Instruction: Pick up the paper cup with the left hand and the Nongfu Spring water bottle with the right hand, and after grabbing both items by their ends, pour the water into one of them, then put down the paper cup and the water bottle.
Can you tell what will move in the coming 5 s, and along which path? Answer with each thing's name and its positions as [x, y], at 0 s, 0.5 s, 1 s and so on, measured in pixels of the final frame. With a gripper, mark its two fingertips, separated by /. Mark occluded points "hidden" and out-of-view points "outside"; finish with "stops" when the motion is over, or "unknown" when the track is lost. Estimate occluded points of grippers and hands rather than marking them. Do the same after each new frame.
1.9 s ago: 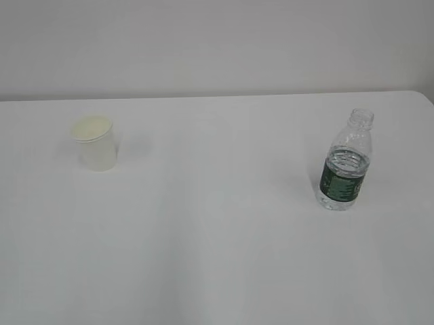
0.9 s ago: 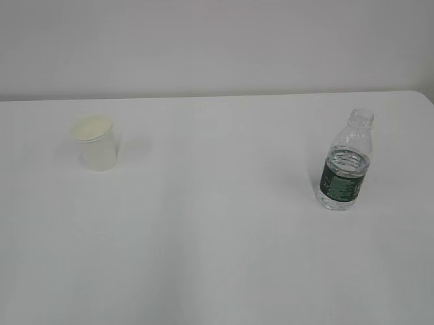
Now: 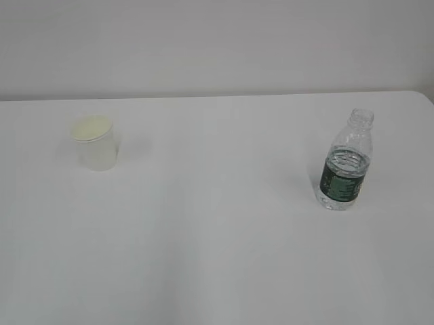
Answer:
robot's left gripper: outside outside outside outside outside outside outside outside outside outside/[8, 149] outside/[20, 185]
robot's right gripper: outside outside outside outside outside outside outside [412, 101]/outside [394, 124]/outside [396, 154]/outside [389, 191]/[433, 179]

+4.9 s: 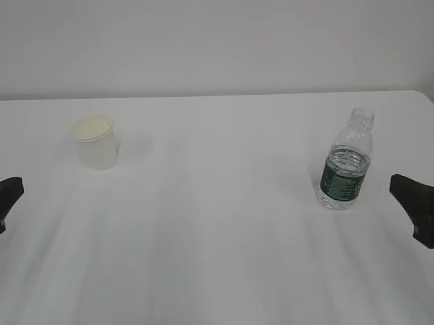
robot's left gripper: outside/[18, 180] outside/[22, 194] [9, 195]/[44, 202] [36, 202]/[68, 212] [39, 207]/[71, 217] [33, 205]/[71, 216] [30, 203]/[69, 212] [35, 200]/[74, 208] [37, 206]/[74, 214] stops
robot's right gripper: [393, 182]/outside [373, 206]/[415, 193] [362, 201]/[402, 189] [352, 202]/[390, 191] [349, 201]/[387, 190] [353, 201]/[392, 190] [354, 208]/[393, 199] [341, 219]/[377, 210] [334, 207]/[369, 198] [330, 202]/[365, 193] [328, 195]/[363, 188]

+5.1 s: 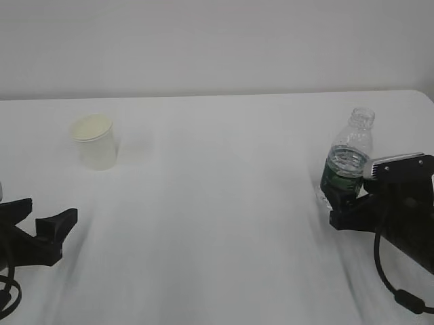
clear water bottle with green label: [347, 163] [347, 163] [347, 163] [347, 163] [347, 161] [345, 157] [342, 155] [338, 156] [333, 158] [330, 160] [330, 160]
robot's left gripper: [37, 206]/[74, 214] [37, 206]/[74, 214] [37, 206]/[74, 214] [37, 206]/[74, 213] [37, 206]/[74, 213] [37, 206]/[74, 214] [44, 189]/[81, 196] [59, 191]/[94, 197] [54, 191]/[87, 198] [56, 179]/[88, 188] [66, 168]/[96, 175]
robot's right gripper: [327, 191]/[362, 184] [323, 186]/[357, 179] [319, 178]/[352, 171] [320, 173]/[353, 167] [323, 173]/[350, 167] [317, 177]/[344, 169] [319, 163]/[347, 155] [314, 168]/[341, 159] [309, 171]/[335, 160] [305, 172]/[331, 161] [305, 172]/[331, 161]

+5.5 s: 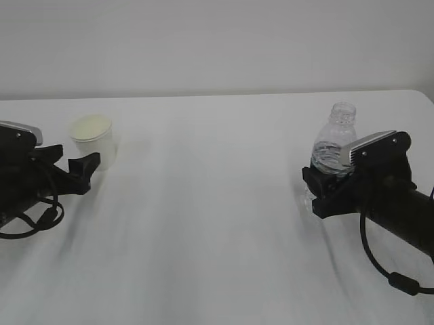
white paper cup: [96, 142] [96, 142] [95, 142] [94, 141] [92, 138] [94, 137] [104, 144] [110, 141] [130, 149] [150, 163] [170, 177]
robot's left gripper: [69, 151]/[99, 157] [75, 156]/[105, 162] [80, 154]/[108, 159] [85, 147]/[113, 152] [89, 138]/[116, 143] [93, 139]/[115, 143] [104, 144]/[124, 151] [114, 139]/[133, 149] [134, 151]/[149, 162] [145, 163]/[158, 177] [178, 176]/[189, 194]

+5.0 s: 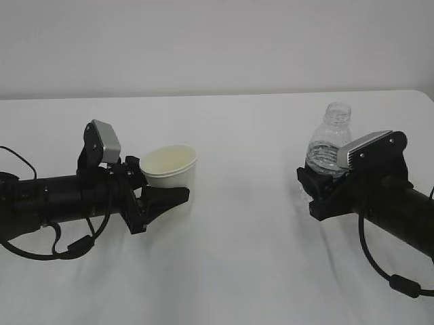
white paper cup: [170, 177] [195, 175] [220, 174] [241, 174] [251, 182] [253, 182] [251, 178] stops
clear water bottle with green label: [325, 160] [317, 149] [310, 138] [301, 126] [288, 116] [283, 113] [282, 113] [282, 111] [283, 109] [285, 105] [287, 103]
robot's left gripper: [178, 176]/[189, 194] [210, 171]/[221, 192] [231, 174]/[242, 197] [247, 173]/[258, 198] [255, 179]/[265, 205] [260, 182]/[270, 208] [256, 175]/[268, 199] [253, 175]/[266, 199] stops
robot's right gripper: [300, 173]/[325, 160] [292, 176]/[316, 162] [285, 168]/[308, 152] [275, 143]/[297, 126] [264, 133]/[285, 114] [261, 132]/[280, 110] [261, 132]/[280, 108] [264, 130]/[283, 105] [270, 127]/[288, 100] [272, 123]/[288, 94] [273, 114]/[288, 84]

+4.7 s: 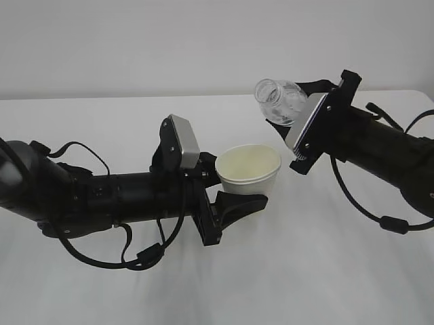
white paper cup: [248, 179] [248, 179] [248, 179] [245, 174] [243, 171] [243, 171] [243, 171] [243, 171] [244, 173] stops
robot's left gripper: [252, 176]/[265, 200] [252, 176]/[265, 200] [252, 176]/[265, 200] [249, 172]/[263, 195] [245, 168]/[260, 190] [246, 169]/[260, 190] [246, 169]/[260, 190] [246, 169]/[260, 191] [247, 170]/[260, 192] stops
robot's right gripper: [272, 116]/[288, 87] [273, 114]/[288, 84] [277, 112]/[291, 81] [280, 111]/[293, 80] [281, 111]/[292, 80] [284, 110]/[293, 79] [285, 109]/[293, 78] [285, 104]/[293, 74] [285, 101]/[293, 71] stops

